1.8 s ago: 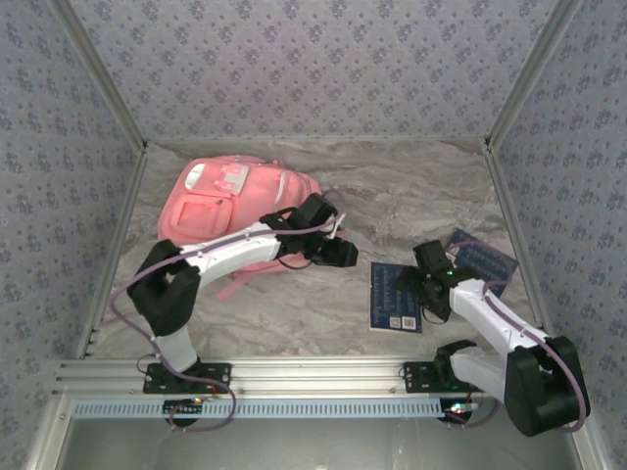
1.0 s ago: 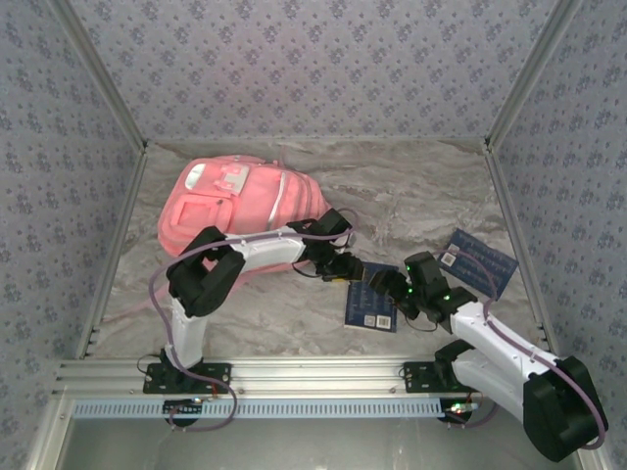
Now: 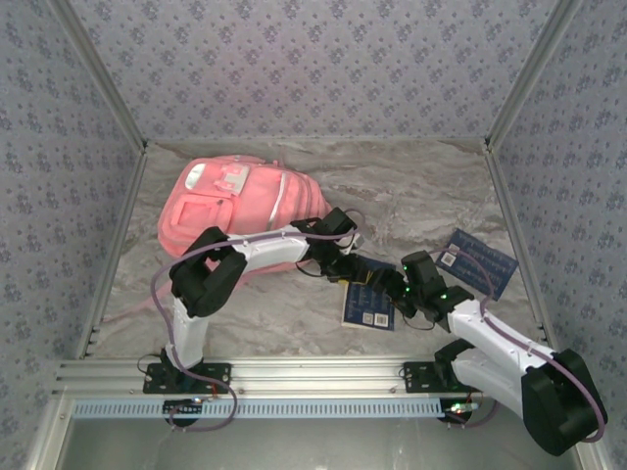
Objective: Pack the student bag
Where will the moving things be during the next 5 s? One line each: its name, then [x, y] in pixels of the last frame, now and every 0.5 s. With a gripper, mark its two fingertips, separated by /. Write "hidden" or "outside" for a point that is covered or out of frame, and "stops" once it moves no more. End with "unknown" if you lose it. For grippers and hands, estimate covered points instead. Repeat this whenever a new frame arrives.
dark blue book: [369, 293] [369, 291] [369, 291] [377, 281] [380, 275] [380, 274] [378, 269] [375, 261] [372, 253] [365, 242] [356, 211]
robot's left gripper: [354, 283]/[365, 282] [364, 281]/[364, 281] [360, 281]/[360, 281] [368, 270]/[368, 270] [368, 266]/[368, 266] [359, 266]/[366, 265] [355, 258]/[364, 256] [353, 246]/[361, 245] [358, 243]/[359, 244] [354, 238]/[354, 238] [334, 194]/[335, 194]
robot's right gripper: [372, 284]/[391, 300] [372, 284]/[392, 299] [382, 275]/[405, 291] [385, 267]/[395, 285] [384, 258]/[386, 267] [385, 261]/[385, 262] [379, 259]/[379, 259] [379, 249]/[378, 249] [378, 242]/[378, 242] [379, 240]/[381, 240] [387, 231]/[389, 233]

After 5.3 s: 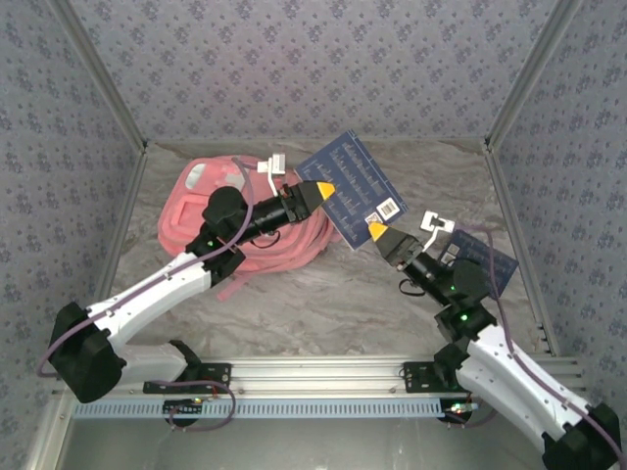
pink backpack: [245, 215] [245, 215] [245, 215] [245, 215] [245, 215] [245, 215] [245, 215] [246, 216] [255, 219] [283, 230] [302, 237]
dark blue book: [351, 190] [351, 195] [359, 200] [370, 212] [390, 242] [389, 248] [388, 252] [386, 255] [387, 255] [390, 252] [385, 247]
robot's left gripper: [332, 188]/[333, 188] [332, 194]/[333, 193] [333, 195]/[334, 194] [317, 203]/[326, 199] [286, 207]/[301, 205] [274, 200]/[287, 199] [281, 204]/[288, 203] [287, 206]/[290, 206] [292, 202]/[292, 202] [307, 191]/[307, 191] [307, 185]/[307, 185]
robot's right gripper: [371, 224]/[372, 225] [367, 207]/[368, 208] [364, 204]/[364, 205] [385, 218]/[386, 219] [394, 246]/[396, 247] [393, 249]/[395, 250] [393, 253]/[395, 254] [390, 256]/[392, 257] [391, 258]/[393, 259] [412, 248]/[414, 249] [388, 250]/[390, 251]

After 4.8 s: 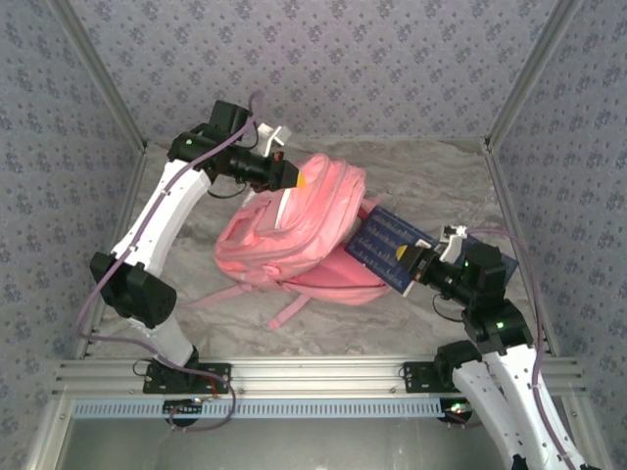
pink backpack: [300, 236] [305, 238] [306, 239] [307, 240] [305, 237] [304, 235] [289, 224] [274, 231] [270, 231] [268, 230] [266, 228]
dark blue book: [392, 251] [374, 243] hidden hidden hidden hidden hidden hidden hidden hidden hidden
dark blue book: [477, 264] [477, 264] [477, 264] [477, 264] [477, 264] [477, 264] [477, 264] [477, 264] [462, 261] [443, 257] [424, 253]
robot's left gripper: [303, 184]/[303, 184] [310, 185]/[310, 185] [310, 184]/[310, 184] [313, 186]/[313, 186] [313, 184]/[313, 184] [305, 178]/[305, 178] [279, 177]/[279, 177] [294, 201]/[294, 201] [293, 199]/[293, 199] [289, 194]/[289, 194] [284, 191]/[284, 191]
robot's right gripper: [398, 250]/[400, 251] [380, 241]/[381, 243] [347, 237]/[348, 239] [332, 222]/[333, 224] [301, 214]/[312, 223] [318, 210]/[341, 219] [381, 231]/[407, 240] [452, 228]/[474, 248] [478, 215]/[492, 240] [444, 216]/[459, 238] [392, 222]/[410, 241]

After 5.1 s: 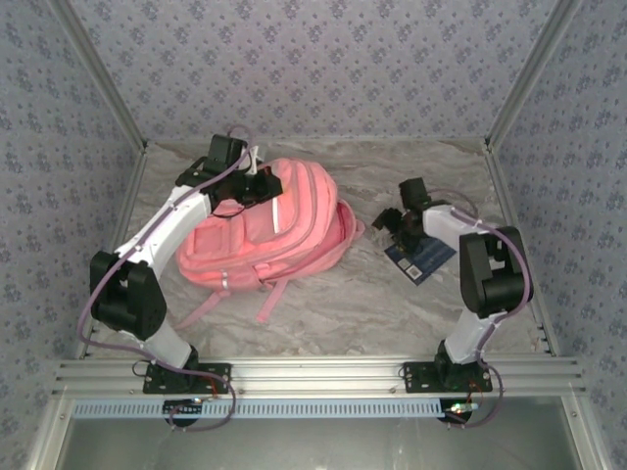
pink backpack: [265, 227] [248, 229] [241, 229] stops
dark blue book: [420, 253] [401, 261] [399, 263] [397, 263] [390, 264] [386, 264] [384, 263] [376, 257] [367, 249] [366, 241] [368, 233]
robot's left gripper: [281, 190]/[281, 190] [254, 191]/[265, 186] [320, 194]/[344, 196] [359, 237]/[377, 235] [368, 241]/[383, 239] [367, 245]/[382, 244] [375, 247]/[376, 247] [377, 238]/[377, 238] [376, 233]/[376, 233] [368, 231]/[368, 231] [331, 216]/[345, 213]
robot's right gripper: [379, 229]/[398, 247] [371, 250]/[396, 266] [410, 253]/[429, 273] [410, 248]/[423, 267] [405, 247]/[415, 262] [399, 249]/[409, 263] [398, 247]/[407, 262] [395, 242]/[405, 262] [383, 232]/[383, 248] [380, 238]/[380, 240] [380, 229]/[380, 230]

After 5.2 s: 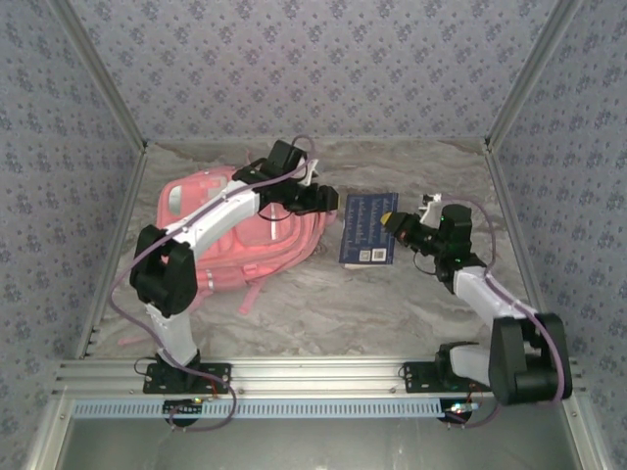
dark blue book: [368, 229] [360, 243] [356, 234] [348, 248] [348, 249] [338, 210] [331, 190] [333, 187] [342, 194] [362, 205] [388, 221]
robot's left gripper: [323, 209]/[338, 206] [322, 210]/[335, 214] [325, 211]/[335, 223] [328, 220]/[331, 243] [332, 240]/[332, 242] [314, 196]/[315, 198] [298, 179]/[299, 179] [309, 183]/[309, 182] [314, 187]/[314, 186] [297, 187]/[307, 181] [269, 205]/[282, 201]
robot's right gripper: [382, 219]/[383, 220] [372, 232]/[373, 231] [369, 229]/[370, 227] [365, 244]/[365, 241] [363, 244]/[364, 241] [380, 226]/[394, 217] [378, 216]/[393, 221] [364, 199]/[368, 211] [352, 195]/[353, 202] [372, 207]/[373, 209] [398, 224]/[400, 226]

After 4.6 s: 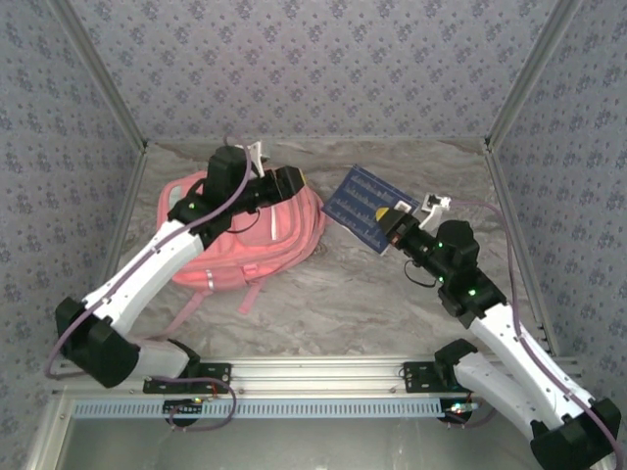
pink backpack: [240, 228] [240, 228] [240, 228] [242, 228] [260, 230] [302, 232] [302, 230] [304, 229] [306, 227] [306, 225] [304, 219]
dark blue book: [370, 210] [392, 224] [393, 231] [393, 236] [403, 238] [411, 234] [379, 233] [341, 229] hidden hidden hidden
robot's left gripper: [289, 183]/[302, 178] [268, 205]/[281, 202] [277, 209]/[282, 208] [282, 208]/[282, 208] [304, 201]/[304, 201] [316, 194]/[316, 194] [307, 183]/[307, 183] [311, 180]/[311, 180] [309, 174]/[309, 174] [309, 173]/[309, 173] [303, 167]/[303, 167]
robot's right gripper: [379, 212]/[380, 213] [399, 226]/[401, 227] [399, 232]/[401, 233] [398, 234]/[399, 236] [409, 238]/[411, 239] [421, 234]/[423, 235] [385, 229]/[386, 230] [347, 228]/[348, 230] [311, 225]/[313, 226] [284, 219]/[297, 227] [329, 217]/[344, 225]

